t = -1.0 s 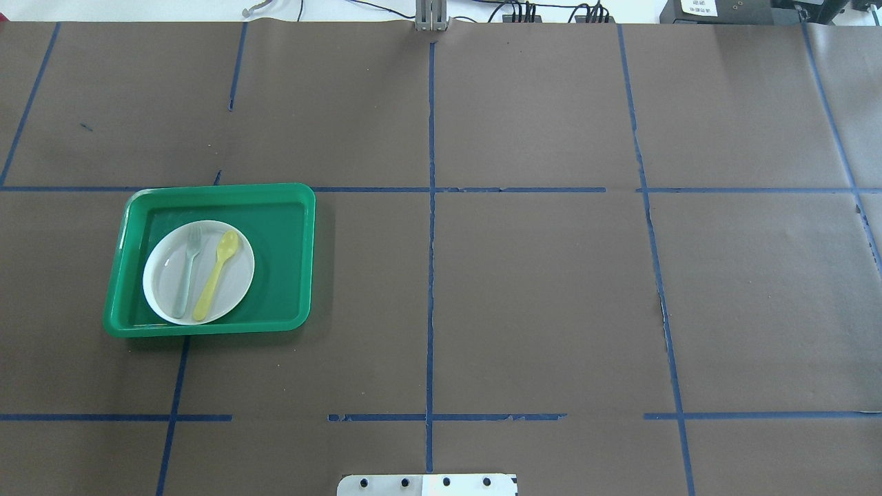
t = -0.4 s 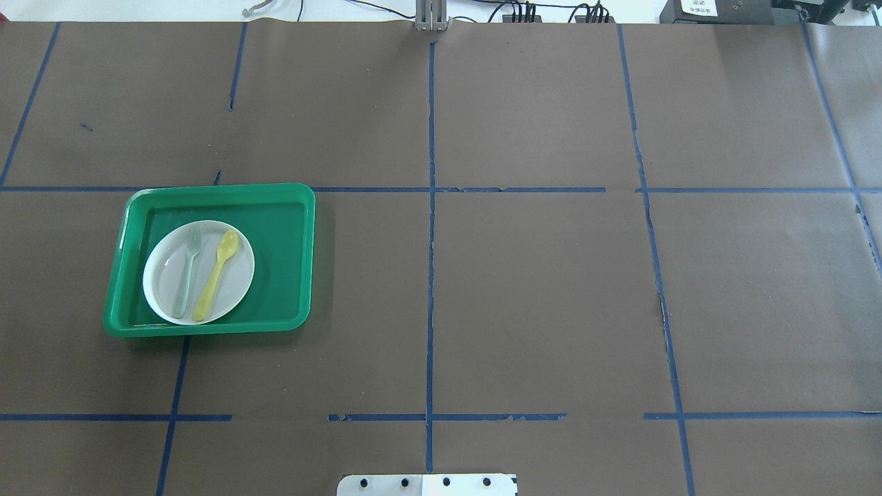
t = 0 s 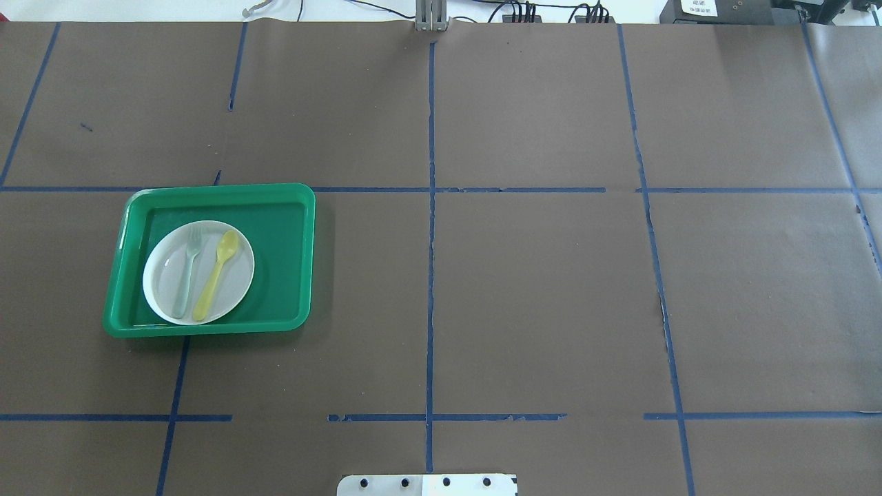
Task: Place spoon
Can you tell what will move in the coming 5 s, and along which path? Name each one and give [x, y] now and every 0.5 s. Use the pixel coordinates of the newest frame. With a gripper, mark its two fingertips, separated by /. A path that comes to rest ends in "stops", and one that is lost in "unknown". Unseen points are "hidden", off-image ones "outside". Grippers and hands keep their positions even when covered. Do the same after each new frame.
robot's left gripper: outside [15, 168]/[75, 170] [140, 210]/[196, 209] [183, 248]/[232, 247] [194, 263]/[234, 263] [197, 265]/[234, 265] [200, 266]/[233, 267] [207, 267]/[229, 267] [211, 267]/[226, 267] [214, 264]/[222, 264] [202, 258]/[210, 258]

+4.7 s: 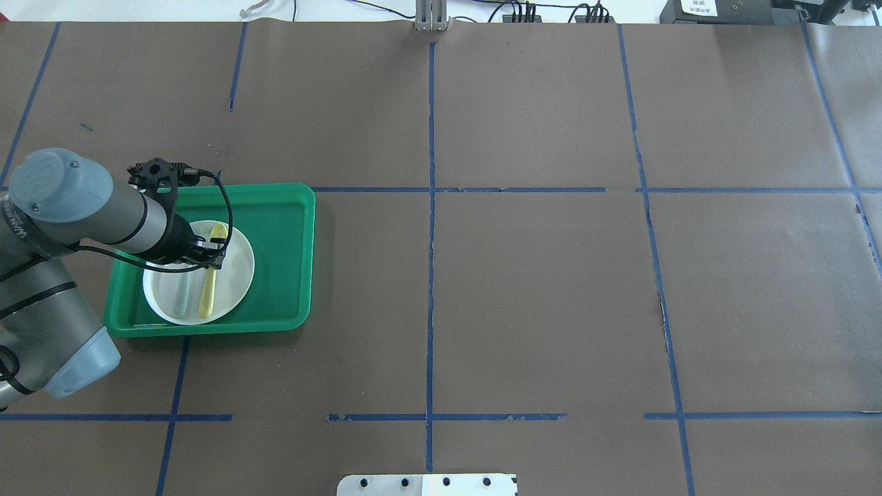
yellow plastic spoon: [212, 269] [208, 263] [246, 252] [270, 254] [276, 261] stops
robot's left gripper: [210, 263]/[218, 263] [203, 255]/[211, 256] [244, 244]/[252, 244] [270, 251]/[278, 250] [272, 254]/[280, 254] [255, 250]/[293, 249] [214, 203]/[271, 200] [74, 111]/[139, 124] outside outside outside

